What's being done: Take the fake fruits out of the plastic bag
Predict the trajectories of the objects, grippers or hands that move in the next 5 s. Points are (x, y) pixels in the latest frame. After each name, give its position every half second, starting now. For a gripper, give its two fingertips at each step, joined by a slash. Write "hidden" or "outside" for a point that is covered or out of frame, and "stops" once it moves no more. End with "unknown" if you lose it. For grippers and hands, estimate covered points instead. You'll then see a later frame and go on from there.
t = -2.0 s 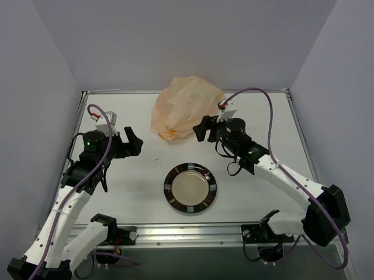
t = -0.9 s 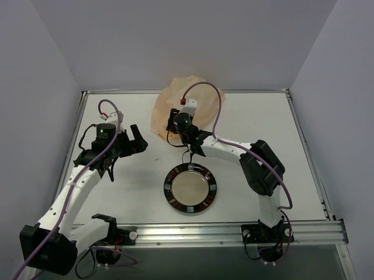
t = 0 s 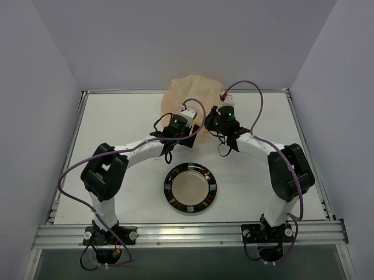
translucent peach plastic bag: (192, 106) (192, 105) (192, 99) (190, 97) (189, 113) (191, 117) (190, 117) (191, 119) (192, 121) (189, 120) (187, 123)
orange and green mango: hidden hidden (183, 101) (183, 107) (183, 114) (183, 119) (177, 121) (177, 122) (177, 124) (176, 125) (175, 130)
smooth yellow-green pear: hidden hidden (200, 90) (198, 98) hidden (198, 125) hidden (193, 131) (193, 130) hidden hidden
bumpy green custard apple: hidden hidden (186, 93) (183, 97) hidden hidden (183, 115) hidden hidden hidden hidden
robot's left gripper: (179, 133)/(192, 139) (187, 141)/(188, 142) (175, 111)/(175, 111) (161, 80)/(161, 80) (159, 120)/(159, 120) (171, 117)/(171, 117) (169, 113)/(169, 113) (163, 113)/(163, 113) (160, 126)/(176, 120) (163, 128)/(165, 127) (161, 145)/(161, 145)
robot's right gripper: (203, 120)/(203, 120) (209, 118)/(209, 118) (211, 115)/(211, 115) (216, 71)/(216, 71) (225, 112)/(225, 112) (219, 96)/(222, 96) (183, 118)/(183, 117) (196, 140)/(197, 140) (192, 139)/(199, 137) (186, 129)/(193, 128) (180, 129)/(182, 129)

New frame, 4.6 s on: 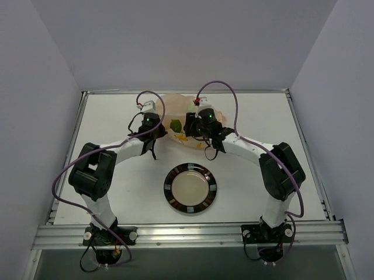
translucent peach plastic bag: (188, 120) (186, 125) (184, 127) (181, 127) stops
orange and green mango: (176, 125) (174, 131) (174, 135) (173, 134) (172, 133) (176, 135) (181, 160) (185, 183) stops
robot's left gripper: (164, 128)/(164, 128) (164, 146)/(164, 146) (164, 141)/(164, 141) (164, 141)/(164, 141) (162, 141)/(162, 141) (159, 131)/(159, 131) (160, 130)/(160, 130) (163, 138)/(163, 138) (165, 142)/(165, 142) stops
robot's right gripper: (184, 128)/(191, 127) (180, 132)/(182, 131) (172, 139)/(180, 135) (161, 133)/(173, 127) (167, 134)/(174, 131) (174, 137)/(181, 134) (179, 179)/(186, 174) (176, 177)/(190, 168) (178, 142)/(186, 141) (177, 135)/(193, 135) (178, 133)/(184, 133)

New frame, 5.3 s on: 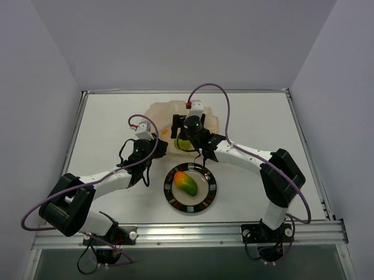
translucent peach plastic bag: (180, 128) (180, 129) (180, 129) (180, 129) (180, 129) (182, 129) (182, 127) (162, 121) (165, 124) (168, 124) (170, 121)
smooth yellow-green pear: (183, 142) (182, 144) hidden (200, 171) (202, 180) stops
robot's left gripper: (167, 143)/(167, 143) (167, 143)/(167, 143) (167, 143)/(167, 143) (167, 143)/(167, 143) (167, 143)/(167, 143) (169, 144)/(169, 144) (170, 133)/(170, 133) (171, 133)/(171, 133) (170, 142)/(170, 142) (176, 150)/(177, 150) (161, 122)/(180, 122)
robot's right gripper: (173, 128)/(187, 127) (178, 144)/(191, 142) (173, 140)/(187, 137) (190, 171)/(203, 166) (192, 181)/(209, 176) (185, 152)/(186, 151) (173, 135)/(178, 134) (157, 117)/(174, 116) (178, 129)/(179, 129) (188, 122)/(193, 123) (181, 130)/(187, 130)

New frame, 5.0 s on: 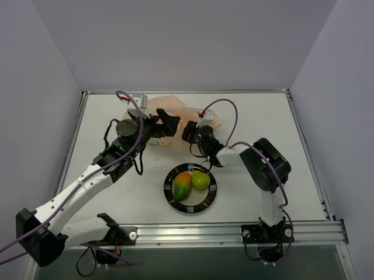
translucent peach plastic bag: (171, 121) (171, 128) (172, 125) (178, 127) (178, 129) (174, 126) (173, 125) (175, 123) (179, 118) (190, 108) (188, 109)
bumpy green custard apple: hidden hidden hidden hidden (182, 139) (179, 138) (177, 136) (179, 131) (192, 155) (195, 195) (196, 196)
robot's left gripper: (159, 117)/(178, 117) (119, 128)/(130, 115) (136, 120)/(138, 117) (153, 106)/(153, 106) (157, 106)/(157, 106) (138, 124)/(149, 112) (142, 149)/(158, 142) (157, 151)/(174, 148) (174, 134)/(174, 134) (185, 119)/(185, 119) (173, 131)/(188, 129)
robot's right gripper: (181, 130)/(188, 130) (180, 129)/(187, 129) (179, 130)/(185, 130) (171, 134)/(184, 132) (169, 138)/(184, 135) (165, 136)/(180, 134) (163, 135)/(171, 133) (169, 127)/(179, 125) (185, 145)/(196, 143) (184, 196)/(194, 190) (185, 199)/(200, 191)

